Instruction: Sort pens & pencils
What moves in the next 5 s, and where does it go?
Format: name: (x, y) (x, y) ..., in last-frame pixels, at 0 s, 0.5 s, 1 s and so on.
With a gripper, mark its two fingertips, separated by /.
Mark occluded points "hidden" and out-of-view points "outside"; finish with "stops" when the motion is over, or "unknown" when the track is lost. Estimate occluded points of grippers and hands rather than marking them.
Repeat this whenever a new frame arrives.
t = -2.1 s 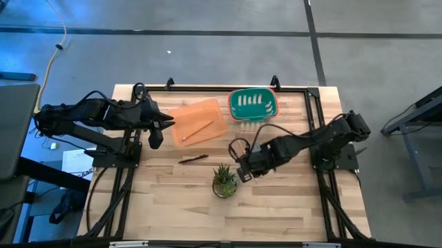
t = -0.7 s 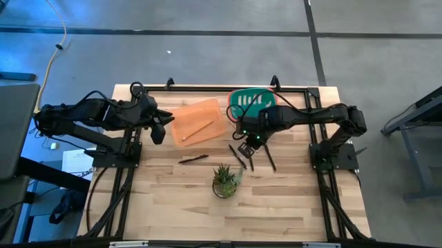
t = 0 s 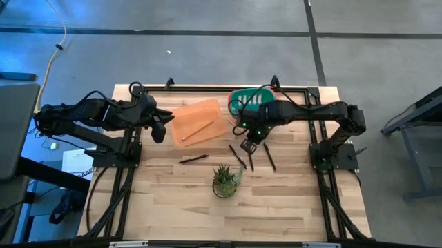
wooden pencil: (239, 127) (238, 124) (236, 121) (233, 118) (228, 115) (222, 110) (214, 106) (209, 107) (208, 106) stops
robot's left gripper: (172, 113)/(174, 116) (172, 112)/(174, 115) (172, 112)/(174, 115) (172, 113)/(174, 115) (172, 113)/(174, 116) (173, 114)/(174, 117) (172, 126)/(174, 129) (169, 134)/(170, 138) (167, 138)/(168, 142) stops
robot's right gripper: (252, 140)/(252, 140) (252, 135)/(252, 135) (251, 130)/(251, 130) (248, 127)/(248, 127) (243, 124)/(243, 124) (235, 119)/(235, 119) (227, 114)/(227, 114) (226, 116)/(226, 116) (221, 115)/(221, 115) stops

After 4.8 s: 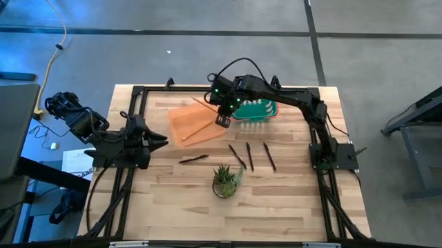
wooden pencil: (206, 105) (204, 109) (199, 111) (198, 114) (199, 118) (200, 121) (200, 125) (200, 126) stops
robot's right gripper: (220, 115)/(220, 115) (217, 118)/(217, 118) (212, 120)/(212, 120) (213, 124)/(213, 124) (213, 124)/(213, 124) (213, 125)/(213, 125) (213, 127)/(213, 127) stops

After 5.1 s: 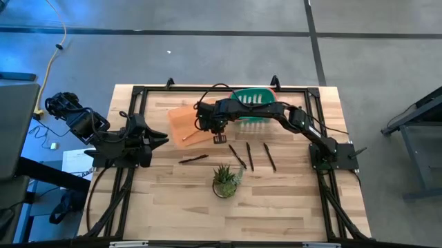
robot's left gripper: (168, 136)/(169, 139) (168, 136)/(169, 139) (168, 136)/(169, 139) (166, 133)/(168, 136) (165, 132)/(166, 135) (169, 140)/(171, 143) (174, 145)/(175, 148) (177, 142)/(178, 145) (175, 134)/(177, 137) (174, 131)/(177, 133) (173, 128)/(175, 130)
robot's right gripper: (214, 130)/(214, 128) (214, 130)/(214, 128) (208, 123)/(208, 120) (210, 122)/(211, 120) (206, 116)/(206, 114) (208, 116)/(209, 114) (208, 121)/(209, 119) (220, 117)/(221, 114) (244, 107)/(245, 104) (265, 116)/(265, 113) (267, 128)/(267, 127)

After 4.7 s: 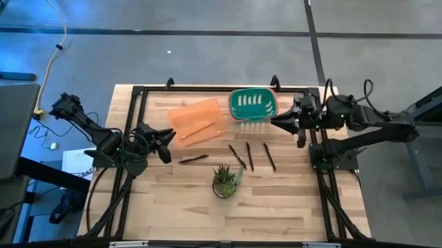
robot's left gripper: (174, 129)/(176, 132) (172, 126)/(174, 129) (167, 124)/(170, 126) (163, 120)/(166, 123) stops
robot's right gripper: (271, 122)/(271, 120) (266, 131)/(266, 129) (267, 137)/(268, 137) (265, 146)/(268, 146) (267, 154)/(270, 154) (269, 159)/(273, 159) (269, 156)/(272, 155) (269, 155)/(272, 154) (268, 156)/(271, 155) stops

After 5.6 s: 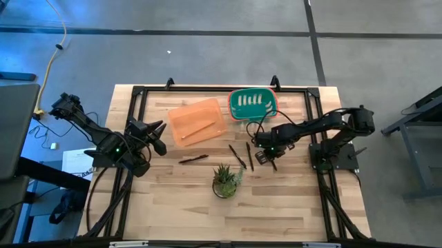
black pen: (270, 157) (271, 157) (272, 155) (270, 153) (268, 152) (262, 148) (260, 134) (264, 114) (266, 104) (266, 98) (263, 99)
robot's right gripper: (269, 160)/(272, 158) (272, 159)/(272, 159) (272, 157)/(272, 157) (271, 155)/(271, 155) (269, 153)/(269, 153) (262, 150)/(262, 150) (259, 135)/(259, 135) (263, 116)/(263, 116) (265, 106)/(265, 106) (266, 98)/(266, 98) (261, 99)/(261, 99)

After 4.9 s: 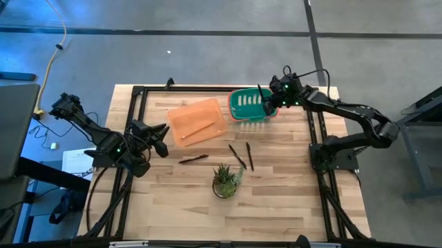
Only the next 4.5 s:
black pen: (263, 99) (261, 97) (259, 96) (257, 103) (256, 104) (256, 106) stops
robot's right gripper: (262, 100)/(262, 100) (256, 95)/(256, 95) (258, 97)/(258, 97) (258, 104)/(258, 104) (257, 107)/(257, 107) (256, 108)/(257, 107) (254, 109)/(255, 107) (254, 109)/(255, 106) (254, 106)/(255, 103) (254, 113)/(255, 111)

